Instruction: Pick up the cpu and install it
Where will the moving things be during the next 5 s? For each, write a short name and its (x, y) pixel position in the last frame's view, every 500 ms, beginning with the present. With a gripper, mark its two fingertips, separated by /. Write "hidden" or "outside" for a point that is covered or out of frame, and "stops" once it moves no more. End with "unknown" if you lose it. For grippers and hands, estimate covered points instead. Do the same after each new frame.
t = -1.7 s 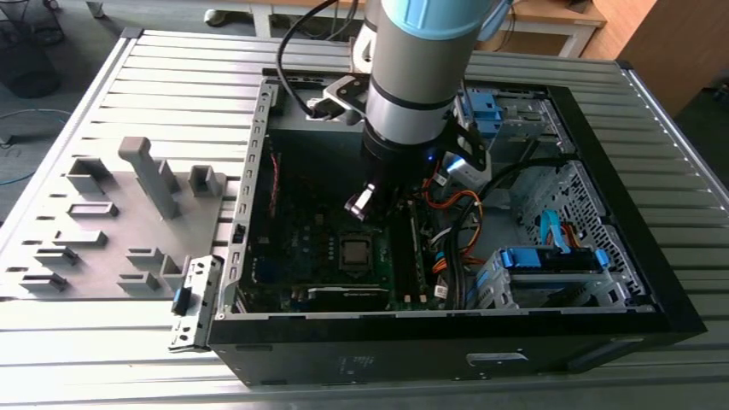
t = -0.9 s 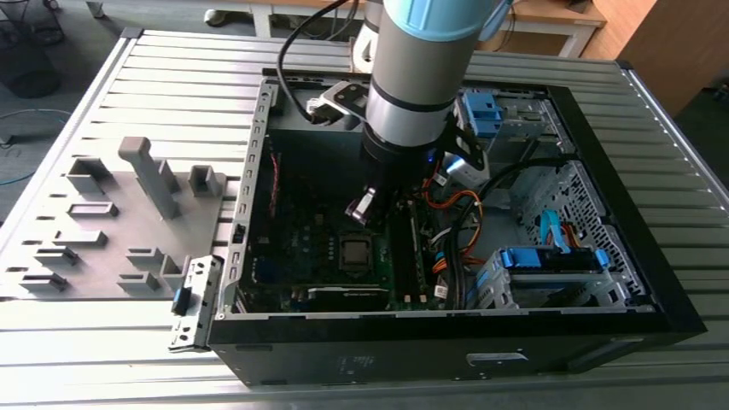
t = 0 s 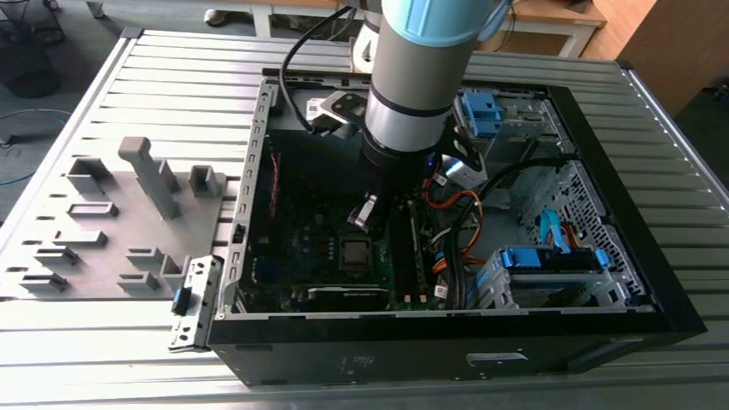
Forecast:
gripper: (380, 236)/(379, 237) (379, 240)/(379, 241) (379, 241)/(379, 241) (379, 243)/(379, 244) (380, 245)/(380, 246) (381, 246)/(381, 247) (382, 249)/(382, 249) stops

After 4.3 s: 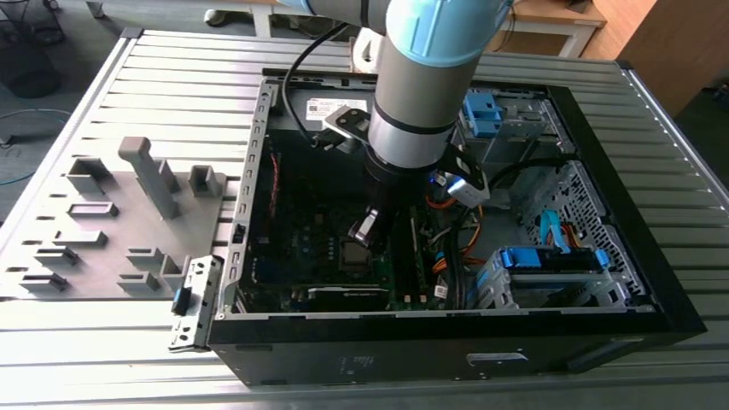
metal CPU socket lever: (374, 233) (374, 235) (374, 236) (374, 238) (374, 240) (375, 242) (375, 244) stops
gripper: (382, 251)/(382, 251) (382, 251)/(381, 252) (382, 255)/(381, 255) (382, 259)/(381, 259) (382, 261)/(381, 262) (382, 263)/(382, 263) (382, 265)/(382, 265) (382, 268)/(382, 268) stops

